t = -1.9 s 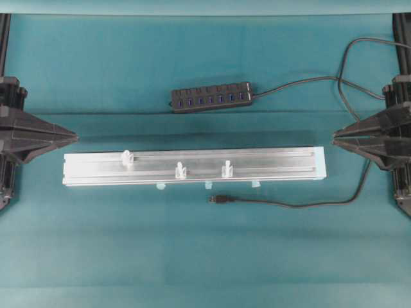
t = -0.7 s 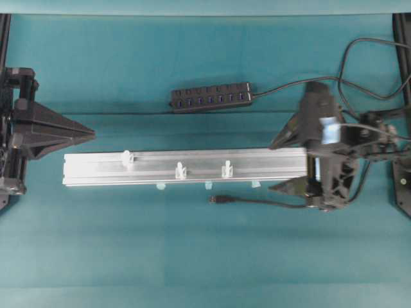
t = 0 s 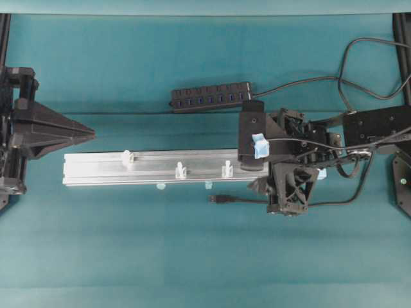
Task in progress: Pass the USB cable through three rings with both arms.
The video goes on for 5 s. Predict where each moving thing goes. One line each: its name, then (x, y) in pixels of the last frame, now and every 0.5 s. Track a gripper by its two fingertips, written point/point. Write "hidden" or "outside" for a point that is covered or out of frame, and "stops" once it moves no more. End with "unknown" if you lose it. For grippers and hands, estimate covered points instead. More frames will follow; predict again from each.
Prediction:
robot's right gripper: (248, 183)/(248, 167) (242, 206)/(237, 153) (257, 183)/(250, 114) (272, 179)/(263, 109) (308, 150)/(293, 74) (259, 191)/(257, 135) (249, 219)/(243, 170) (238, 223)/(234, 182) (232, 224)/(228, 186) (233, 215)/(231, 187) (234, 206)/(234, 203)

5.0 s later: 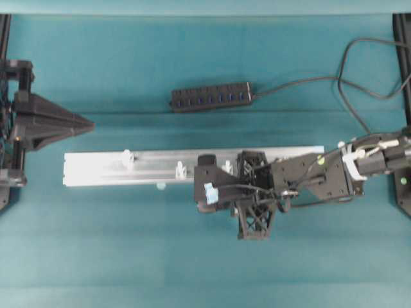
black USB cable: (332, 124) (333, 124) (333, 124) (340, 120) (346, 114) (345, 114) (341, 115) (339, 115) (338, 116) (336, 116) (334, 115)
robot's left gripper: (95, 125)/(95, 126) (95, 125)/(95, 126) (95, 124)/(94, 125) (93, 123)/(93, 124) (90, 123)/(90, 124) (89, 124)/(89, 125) (89, 121)/(89, 122) (91, 121)/(91, 122) (94, 121)/(94, 122) (129, 134)/(129, 135) (166, 143)/(166, 144)
robot's right gripper: (234, 206)/(234, 203) (233, 206)/(233, 205) (233, 206)/(233, 204) (251, 192)/(251, 190) (285, 162)/(284, 160) (270, 165)/(270, 164) (253, 165)/(253, 164) (246, 167)/(246, 165) (244, 172)/(244, 170) (237, 172)/(236, 171) (233, 173)/(233, 171)

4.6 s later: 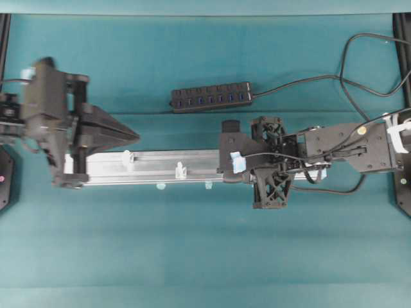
black USB cable: (336, 116) (334, 115) (332, 115) (331, 115) (331, 115) (331, 115) (330, 115) (327, 115) (322, 115) stops
robot's left gripper: (139, 138)/(139, 139) (171, 143)/(171, 144) (184, 129)/(186, 171) (213, 149)/(215, 188) (220, 154)/(222, 191) (221, 167)/(221, 176) (218, 168)/(218, 176) (214, 166)/(214, 175) (204, 159)/(204, 168) (204, 159)/(204, 168) (200, 157)/(200, 166)
robot's right gripper: (239, 173)/(239, 171) (232, 172)/(232, 170) (229, 172)/(229, 170) (228, 172)/(228, 170) (227, 171)/(227, 170) (227, 172)/(227, 170) (230, 176)/(230, 169) (231, 190)/(230, 152) (211, 184)/(211, 144) (206, 168)/(206, 162) (205, 165)/(205, 163)

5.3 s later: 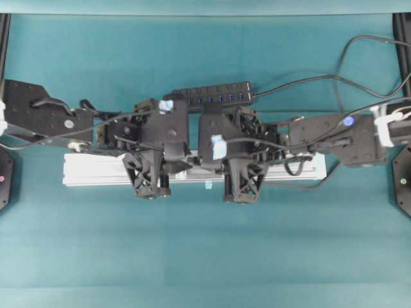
black USB cable: (319, 116) (320, 117) (316, 117) (313, 119) (311, 120) (311, 121) (311, 121) (311, 121) (306, 124) (302, 127) (299, 127)
robot's left gripper: (195, 147)/(196, 172) (165, 136)/(166, 178) (139, 132)/(141, 174) (135, 131)/(137, 173) (157, 137)/(159, 178) (168, 152)/(170, 191) (176, 163)/(177, 182) (178, 168)/(178, 177) (176, 168)/(176, 177) (162, 159)/(162, 169) (157, 157)/(157, 167)
robot's right gripper: (207, 166)/(207, 165) (210, 170)/(210, 169) (204, 173)/(204, 172) (193, 173)/(192, 171) (183, 172)/(183, 171) (181, 172)/(181, 171) (181, 172)/(181, 171) (182, 173)/(182, 171) (185, 189)/(184, 161) (180, 188)/(179, 148) (158, 182)/(158, 145)

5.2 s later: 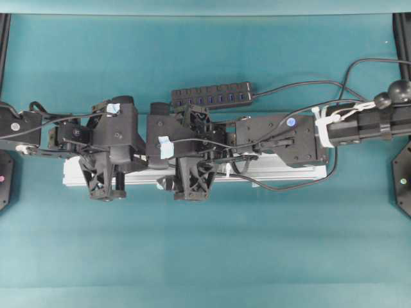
black USB cable: (299, 127) (299, 127) (298, 127) (298, 127) (296, 127) (294, 128) (294, 128) (293, 129) stops
robot's left gripper: (157, 157)/(157, 167) (157, 156)/(157, 166) (153, 149)/(153, 169) (139, 136)/(140, 175) (102, 134)/(102, 174) (90, 134)/(89, 174) (89, 135)/(88, 175) (88, 136)/(88, 175) (92, 136)/(92, 175) (101, 138)/(102, 175) (119, 141)/(119, 178)
robot's right gripper: (158, 175)/(158, 149) (154, 163)/(154, 162) (155, 163)/(155, 161) (155, 156)/(155, 155) (153, 156)/(153, 154) (147, 155)/(147, 154) (148, 155)/(148, 154) (143, 159)/(143, 157) (135, 155)/(135, 154) (130, 156)/(130, 154) (127, 157)/(127, 156)

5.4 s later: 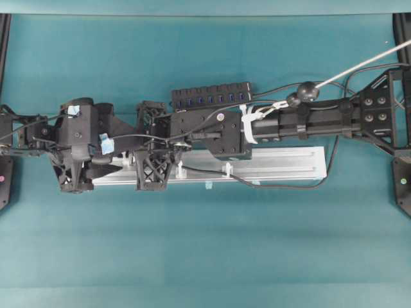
black USB cable: (290, 130) (289, 130) (289, 130) (289, 130) (289, 130) (289, 130) (289, 130) (288, 130) (277, 133) (271, 133) (270, 133)
robot's left gripper: (119, 141)/(119, 174) (112, 142)/(113, 175) (104, 139)/(104, 173) (113, 140)/(113, 173) (120, 146)/(120, 167) (120, 152)/(120, 161) (119, 152)/(119, 161) (114, 152)/(114, 161) (100, 149)/(100, 158) (86, 143)/(87, 153) (86, 143)/(87, 153)
robot's right gripper: (129, 157)/(129, 156) (128, 157)/(128, 156) (124, 158)/(124, 157) (123, 158)/(123, 157) (123, 159)/(123, 157) (122, 158)/(123, 157) (123, 164)/(122, 153) (125, 182)/(125, 141) (149, 175)/(148, 132) (175, 174)/(174, 130) (177, 172)/(176, 125)

